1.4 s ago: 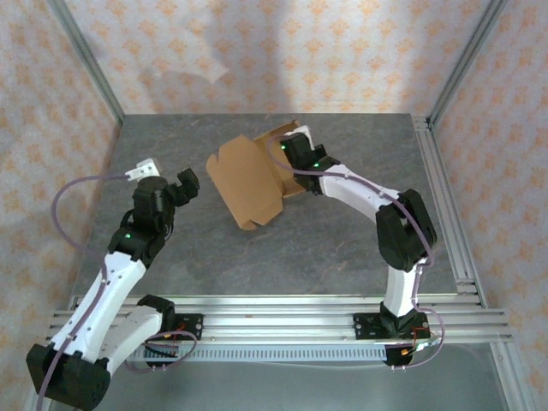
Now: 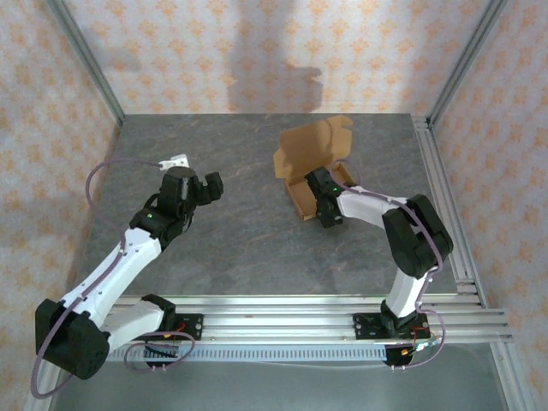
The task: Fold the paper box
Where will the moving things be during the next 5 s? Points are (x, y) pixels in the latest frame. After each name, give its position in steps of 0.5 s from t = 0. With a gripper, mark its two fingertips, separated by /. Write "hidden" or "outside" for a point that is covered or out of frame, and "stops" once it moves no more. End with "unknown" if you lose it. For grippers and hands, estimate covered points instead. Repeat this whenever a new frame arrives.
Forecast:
brown cardboard box: (316, 169) (316, 169) (316, 169) (316, 169) (308, 174) (298, 181) (289, 188) stops
robot's left gripper: (182, 185)/(213, 177) (231, 186)/(258, 181) (270, 192)/(289, 189) (284, 202)/(296, 200) (283, 208)/(286, 208) (261, 216)/(265, 216) (246, 212)/(264, 213) (220, 176)/(252, 178) (215, 168)/(248, 176) (197, 172)/(230, 175) (203, 175)/(235, 178)
robot's right gripper: (324, 199)/(330, 217) (343, 191)/(356, 212) (363, 180)/(380, 199) (367, 185)/(381, 203) (368, 184)/(381, 202) (367, 183)/(385, 197) (367, 174)/(393, 189) (332, 171)/(360, 163) (325, 159)/(339, 144) (326, 166)/(332, 156) (324, 170)/(328, 165)

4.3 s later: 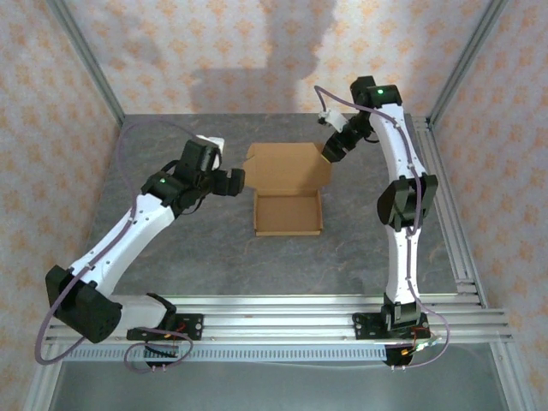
brown cardboard box: (289, 188) (289, 188) (289, 188) (288, 189) (287, 191) (287, 192) (287, 191) (285, 184) (286, 175) (289, 171) (292, 171)
robot's left gripper: (204, 171)/(237, 176) (202, 174)/(234, 177) (204, 176)/(236, 179) (206, 174)/(238, 177) (222, 158)/(245, 167) (241, 157)/(249, 164) (247, 165)/(249, 167) (250, 164)/(250, 164) (248, 153)/(248, 153) (256, 147)/(256, 147) (262, 148)/(262, 148)
robot's right gripper: (325, 158)/(333, 146) (325, 171)/(328, 166) (325, 167)/(327, 163) (326, 165)/(326, 165) (324, 166)/(324, 166) (325, 168)/(325, 168) (325, 167)/(325, 167) (324, 167)/(324, 166) (317, 158)/(318, 158) (322, 153)/(322, 153) (323, 155)/(323, 156)

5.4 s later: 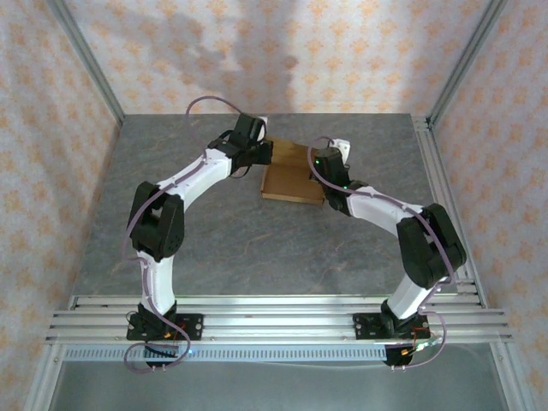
brown cardboard box: (294, 171) (294, 177) (295, 180) (297, 180) stops
robot's left gripper: (266, 151)/(266, 152) (266, 163)/(266, 163) (264, 172)/(264, 172) (266, 176)/(266, 176) (257, 178)/(269, 179) (230, 179)/(257, 182) (233, 164)/(258, 161) (256, 181)/(270, 179) (261, 181)/(271, 180) (265, 182)/(270, 180) (266, 181)/(267, 180)
robot's right gripper: (326, 162)/(326, 162) (326, 170)/(326, 170) (321, 175)/(326, 175) (314, 175)/(339, 175) (320, 155)/(347, 158) (323, 166)/(348, 171) (316, 185)/(339, 189) (319, 187)/(336, 189) (316, 180)/(337, 185) (327, 175)/(344, 187) (322, 177)/(337, 190)

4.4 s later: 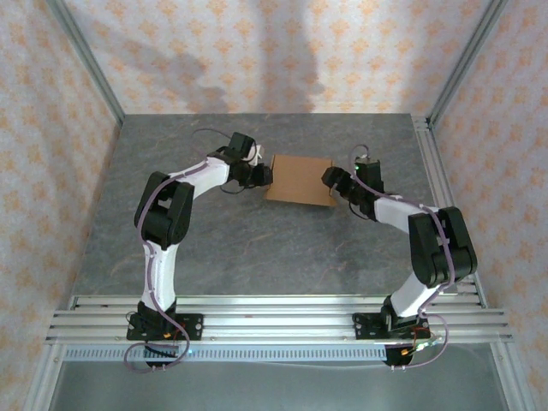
brown cardboard box: (301, 180) (299, 178) (298, 177) (296, 174) (295, 171) (295, 166) (296, 160) (297, 156) (297, 154) stops
robot's left gripper: (265, 182)/(271, 180) (266, 181)/(268, 180) (263, 181)/(264, 180) (262, 180)/(263, 180) (262, 180)/(262, 180) (257, 183)/(264, 179) (239, 174)/(260, 171) (256, 170)/(278, 191) (261, 162)/(277, 183) (265, 161)/(276, 175) (268, 162)/(275, 170)
robot's right gripper: (326, 176)/(344, 187) (323, 177)/(338, 190) (319, 174)/(333, 187) (319, 169)/(331, 183) (316, 166)/(324, 178) (317, 165)/(321, 172) (319, 157)/(323, 164) (321, 152)/(324, 159) stops

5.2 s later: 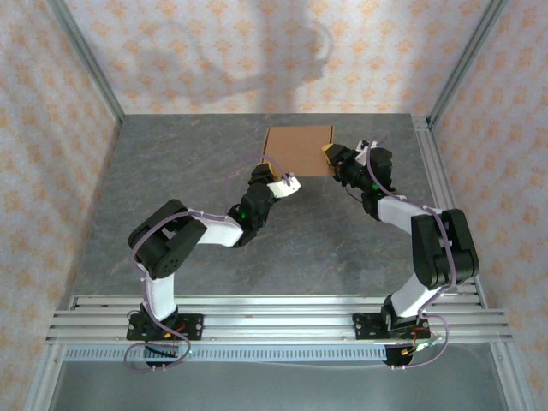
brown cardboard box: (298, 152) (298, 151) (307, 148) (309, 148) (309, 152) (310, 156) (310, 161) (308, 165) (307, 169) (307, 176) (307, 191)
robot's left gripper: (269, 164)/(275, 171) (266, 159)/(278, 175) (251, 157)/(273, 178) (211, 147)/(241, 151) (216, 150)/(245, 157) (245, 152)/(268, 175) (261, 158)/(277, 183) (266, 166)/(275, 184) (269, 175)/(275, 188) (270, 177)/(275, 189) (263, 184)/(267, 196)
robot's right gripper: (324, 150)/(325, 158) (324, 150)/(326, 158) (336, 148)/(337, 156) (338, 148)/(340, 156) (339, 151)/(341, 159) (345, 151)/(346, 161) (340, 158)/(341, 168) (336, 160)/(337, 171) (335, 163)/(336, 174) (341, 156)/(344, 176) (369, 151)/(382, 166)

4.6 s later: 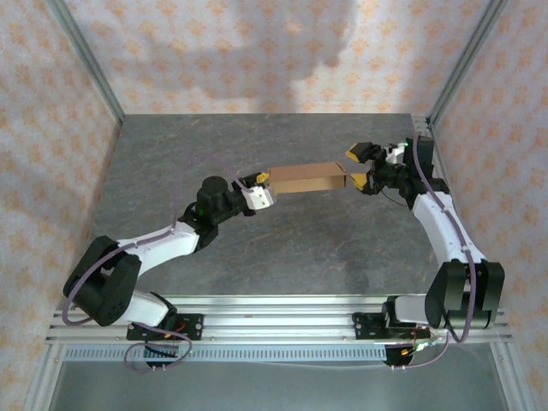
brown cardboard box: (307, 177) (307, 194) (307, 211) (307, 224) (307, 224) (307, 224) (308, 224) (310, 224) (316, 221) (313, 214) (306, 213)
robot's left gripper: (269, 177)/(274, 189) (263, 185)/(267, 197) (264, 199)/(267, 209) (263, 201)/(266, 211) (264, 196)/(271, 211) (267, 199)/(278, 211) (251, 196)/(266, 203) (249, 195)/(264, 202) (245, 195)/(261, 203) (249, 195)/(263, 206) (257, 201)/(268, 215)
robot's right gripper: (347, 154)/(351, 175) (370, 150)/(386, 161) (351, 174)/(371, 171) (335, 190)/(355, 187) (315, 186)/(336, 184) (295, 197)/(319, 191) (291, 205)/(314, 199) (297, 204)/(314, 198) (303, 211)/(312, 198) (298, 209)/(301, 197) (292, 215)/(293, 195)

